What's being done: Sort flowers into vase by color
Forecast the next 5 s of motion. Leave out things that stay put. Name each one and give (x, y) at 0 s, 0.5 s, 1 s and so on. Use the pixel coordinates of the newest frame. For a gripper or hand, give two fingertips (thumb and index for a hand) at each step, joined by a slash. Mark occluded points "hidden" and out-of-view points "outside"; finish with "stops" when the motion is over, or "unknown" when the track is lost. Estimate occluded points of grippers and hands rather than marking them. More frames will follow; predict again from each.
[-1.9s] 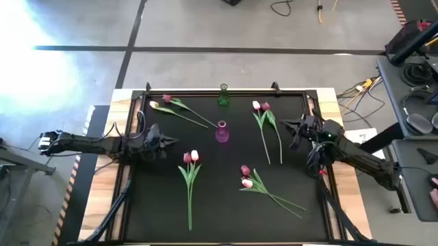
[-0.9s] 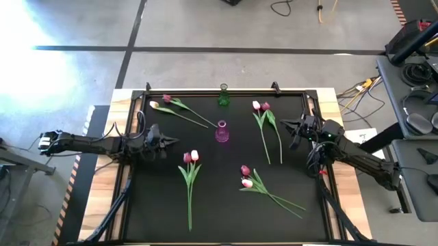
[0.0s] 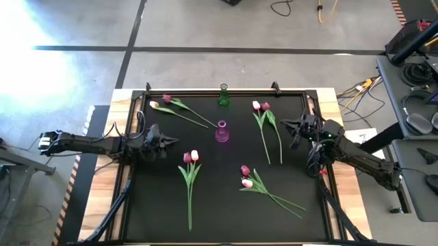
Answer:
light pink tulip: (261, 127) (261, 127) (261, 127) (261, 127) (261, 127) (253, 116) (238, 98) (227, 88) (220, 99) (219, 108) (221, 112)
robot's left gripper: (179, 141)/(179, 141) (179, 136)/(179, 136) (180, 134)/(180, 134) (180, 132)/(180, 132) stops
robot's right gripper: (278, 123)/(278, 123) (282, 114)/(282, 114) (271, 119)/(272, 118) (256, 123)/(260, 122) (258, 122)/(264, 120) (258, 122)/(260, 121) (238, 97)/(238, 97) (226, 86)/(226, 86) (218, 93)/(218, 93) (214, 102)/(214, 102) (218, 108)/(219, 106)

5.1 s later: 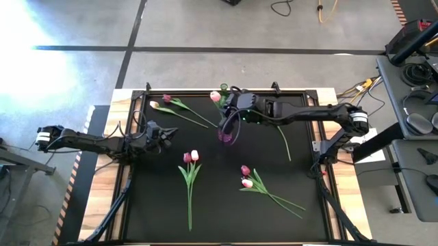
robot's left gripper: (178, 130)/(178, 130) (178, 130)/(178, 130) (174, 111)/(174, 111) (180, 100)/(180, 100) (184, 104)/(186, 103) stops
robot's right gripper: (219, 109)/(220, 106) (220, 111)/(223, 106) (246, 103)/(247, 102) (263, 96)/(263, 96) (262, 99)/(262, 98) (262, 100)/(262, 100) (262, 102)/(262, 101) (262, 102)/(262, 101) (264, 102)/(264, 102) (270, 102)/(270, 102) (271, 102)/(271, 101)

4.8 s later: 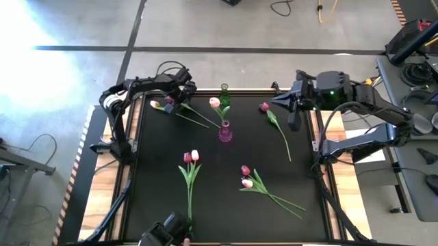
dark red tulip: (189, 108) (190, 107) (190, 99) (201, 74) (213, 49) (215, 48) (217, 47) (218, 46) (217, 46) (219, 45) (220, 44)
hand on the left: (187, 239)/(181, 231) (181, 243)/(177, 234) outside outside (196, 221)/(196, 213) (199, 216)/(198, 207) (201, 212)/(200, 203) (202, 212)/(201, 203) (201, 210)/(203, 201) (202, 209)/(204, 200) (203, 208)/(205, 198)
robot's left gripper: (185, 109)/(189, 104) (183, 103)/(184, 102) (184, 93)/(184, 93) (192, 41)/(192, 41) (212, 45)/(212, 45) (216, 45)/(216, 45) (216, 43)/(216, 43) (217, 45)/(217, 45) (218, 46)/(218, 46) (218, 42)/(218, 42) (219, 40)/(219, 40)
robot's right gripper: (271, 102)/(271, 101) (271, 101)/(271, 101) (271, 101)/(271, 101) (268, 86)/(268, 86) (268, 83)/(268, 83) stops

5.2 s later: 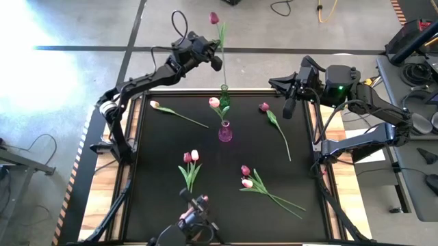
dark red tulip: (221, 43) (221, 46) (221, 48) (221, 52) (225, 59) (227, 68) stops
hand on the left: (203, 207)/(206, 197) (203, 207)/(206, 197) (203, 207)/(206, 197) (203, 207)/(206, 197) (200, 212)/(205, 200) (194, 221)/(191, 213) (180, 239)/(173, 232) outside outside outside outside
robot's left gripper: (220, 41)/(220, 41) (221, 42)/(221, 42) (220, 42)/(220, 42) (221, 49)/(221, 49) (223, 53)/(225, 56) (218, 57)/(222, 62) (203, 67)/(208, 72) (188, 87)/(189, 87) (186, 95)/(186, 95) stops
robot's right gripper: (268, 81)/(268, 81) (268, 81)/(268, 81) (268, 81)/(268, 81) (268, 81)/(268, 81) (268, 81)/(268, 81) (268, 81)/(268, 81) (259, 104)/(260, 104) (261, 152)/(261, 152) (265, 196)/(267, 192) (267, 203)/(269, 200) (259, 195)/(261, 191)

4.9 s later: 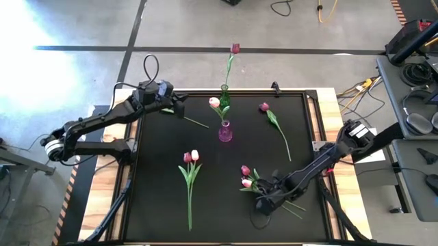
light pink tulip: (267, 193) (266, 191) (251, 193) (237, 127) (232, 87) (237, 87) (230, 95) (227, 102) (226, 109) (225, 111) (224, 112)
robot's right gripper: (260, 196)/(262, 193) (258, 191)/(259, 189) (246, 191)/(246, 191) (229, 128)/(229, 128) (234, 80)/(234, 80) (238, 86)/(238, 86) (229, 95)/(229, 95) (228, 100)/(228, 100) (226, 106)/(228, 104) (249, 148)/(252, 143) (253, 180)/(256, 175)

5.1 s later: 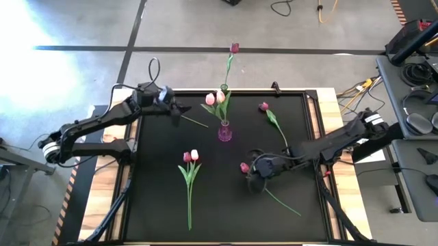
dark red tulip: (188, 185) (188, 185) (188, 185) (188, 185) (187, 185) (184, 183) (185, 143) (181, 110) (182, 95) (182, 88) (189, 83)
robot's left gripper: (191, 108)/(191, 108) (180, 138)/(180, 138) (181, 170)/(181, 170) (183, 170)/(188, 170) (185, 169)/(189, 169) (185, 168)/(185, 168) (189, 128)/(189, 128) (183, 103)/(183, 103) (183, 85)/(183, 85) (182, 83)/(182, 83) (185, 79)/(185, 81)
robot's right gripper: (249, 180)/(253, 176) (256, 155)/(256, 155) (266, 132)/(266, 132) (266, 133)/(266, 133) (266, 133)/(266, 133) (266, 132)/(266, 132) (263, 128)/(263, 128) (242, 113)/(242, 109) (202, 101)/(203, 93) (180, 98)/(182, 89) (185, 92)/(185, 92)

